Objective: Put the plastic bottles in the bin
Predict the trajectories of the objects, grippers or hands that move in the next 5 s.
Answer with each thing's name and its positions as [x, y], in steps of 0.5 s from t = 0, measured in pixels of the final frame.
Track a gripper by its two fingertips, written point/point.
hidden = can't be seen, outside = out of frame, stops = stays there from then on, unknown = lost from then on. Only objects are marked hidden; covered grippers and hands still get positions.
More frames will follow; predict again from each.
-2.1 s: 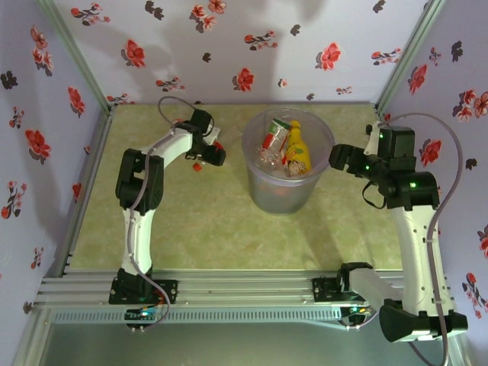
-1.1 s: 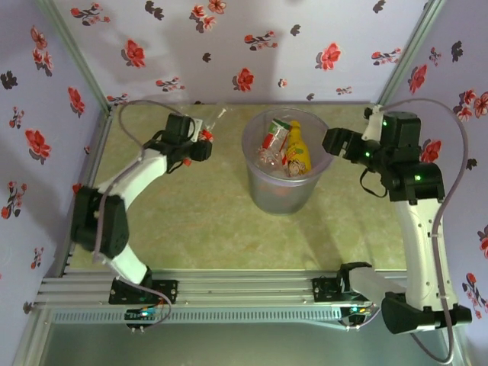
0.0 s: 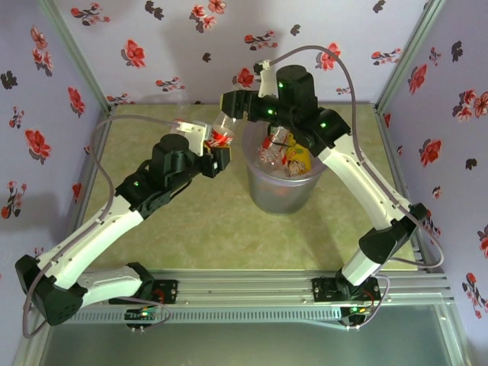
clear cola bottle with red label: [225, 126] [229, 110] [249, 111] [269, 113] [265, 132] [265, 139] [269, 139] [269, 140] [262, 141] [257, 140] [256, 140]
clear cola bottle with red label: [179, 122] [179, 122] [179, 122] [179, 122] [179, 122] [179, 122] [180, 122] [180, 123] [180, 126] [179, 130] [193, 130]
robot's left gripper: [213, 143]/[228, 147] [199, 137]/[228, 142] [168, 145]/[196, 141] [162, 148]/[189, 142] [157, 127]/[181, 122] [165, 126]/[188, 121] [168, 131]/[188, 127] [172, 131]/[184, 128] [172, 133]/[184, 130] [173, 138]/[183, 136] [174, 131]/[186, 129]
robot's right gripper: [222, 100]/[239, 100] [232, 81]/[248, 81] [270, 67]/[288, 66] [268, 86]/[285, 84] [260, 111]/[276, 110] [258, 117]/[273, 116] [263, 123]/[287, 119] [265, 126]/[284, 123] [250, 139]/[272, 134] [278, 124]/[305, 120] [283, 128]/[307, 126]

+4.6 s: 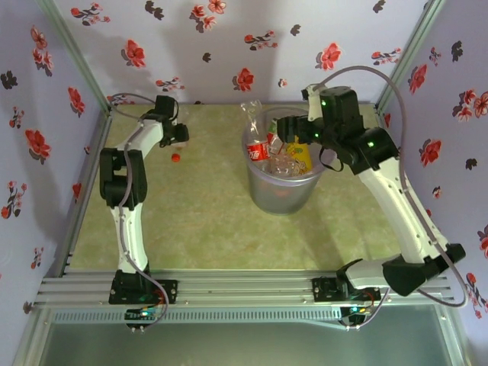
clear cola bottle with red label: [179, 131] [197, 129] [214, 127] [220, 126] [226, 120] [240, 104] [262, 115] [283, 126] [300, 135] [297, 137] [294, 139]
robot's left gripper: [173, 139]/[184, 137] [176, 129]/[189, 128] [204, 136]/[216, 137] [212, 136]/[223, 138] [215, 134]/[227, 136] [209, 133]/[234, 138] [190, 139]/[216, 141] [187, 142]/[214, 143] [194, 144]/[219, 144] [209, 143]/[230, 141] [215, 140]/[235, 138]
robot's right gripper: [282, 124]/[308, 120] [279, 128]/[303, 126] [230, 121]/[255, 117] [213, 116]/[232, 115] [217, 112]/[228, 112] [238, 84]/[249, 84] [324, 91]/[337, 91] [309, 113]/[321, 113] [289, 124]/[311, 122] [336, 114]/[356, 119] [318, 136]/[332, 143]

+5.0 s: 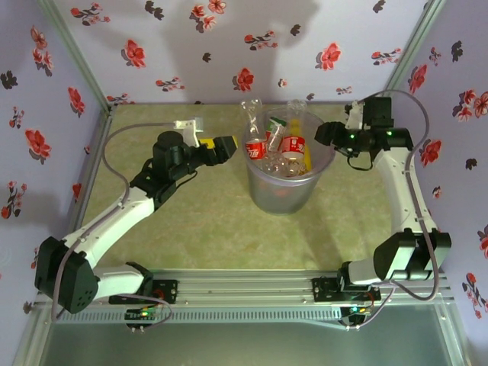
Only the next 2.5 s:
clear cola bottle with red label: [255, 138] [234, 143] [216, 147] stops
clear cola bottle with red label: [294, 139] [273, 140] [255, 140] stops
translucent plastic bin: [286, 159] [267, 161] [250, 162] stops
yellow bottle: [299, 153] [278, 154] [261, 154] stops
clear bottle with green and red label: [274, 140] [253, 142] [234, 144] stops
robot's left gripper: [215, 141]/[235, 139] [211, 144]/[232, 142] [155, 153]/[181, 145] [122, 191]/[149, 182] [124, 181]/[151, 174] [129, 173]/[156, 169]
robot's right gripper: [316, 136]/[330, 143] [290, 137]/[303, 143] [294, 123]/[317, 132] [335, 171]/[362, 178] stops

